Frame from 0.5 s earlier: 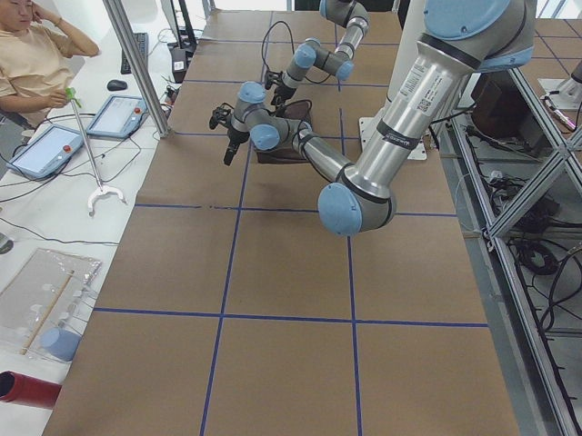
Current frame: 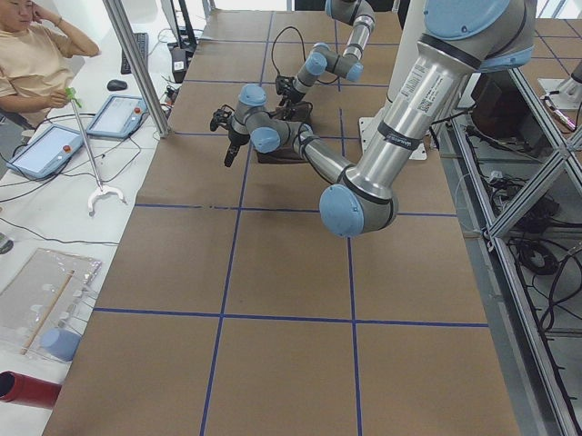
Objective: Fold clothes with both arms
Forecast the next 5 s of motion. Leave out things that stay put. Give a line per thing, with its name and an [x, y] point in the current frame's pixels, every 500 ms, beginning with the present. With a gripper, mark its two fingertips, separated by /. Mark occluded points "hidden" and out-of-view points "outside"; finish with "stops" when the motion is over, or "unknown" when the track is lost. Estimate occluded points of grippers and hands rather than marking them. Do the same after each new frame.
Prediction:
robot's left gripper: [227, 166]/[235, 150] [228, 167]/[236, 151] [228, 167]/[236, 151] [229, 167]/[236, 150] [229, 167]/[236, 150] [243, 162]/[247, 145] [259, 158]/[261, 143] [258, 168]/[260, 153] [245, 178]/[250, 165] [237, 165]/[244, 150] [241, 155]/[251, 140]
robot's right gripper: [282, 121]/[281, 107] [281, 119]/[280, 111] [276, 112]/[276, 112] [262, 109]/[262, 109] [254, 111]/[254, 103] [251, 101]/[251, 88] [250, 88]/[250, 76] [251, 87]/[251, 75] [252, 87]/[251, 75] [252, 83]/[252, 72] [262, 55]/[259, 44]

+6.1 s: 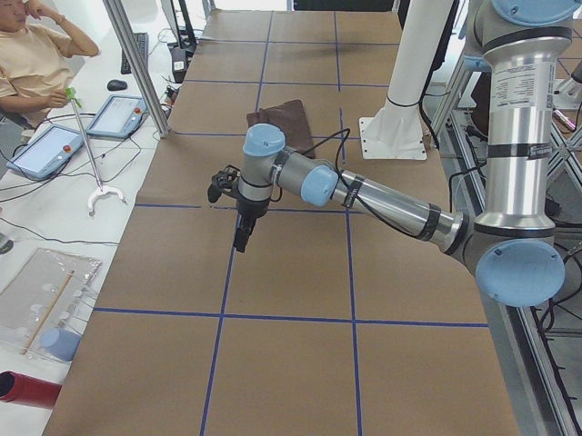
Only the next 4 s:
robot's left gripper: [241, 253]/[252, 228] [274, 292]/[279, 262] [291, 308]/[296, 276] [292, 304]/[297, 273] [287, 300]/[293, 269] [289, 302]/[295, 270] stops
robot's right gripper: [296, 10]/[295, 1] [306, 10]/[307, 2] stops

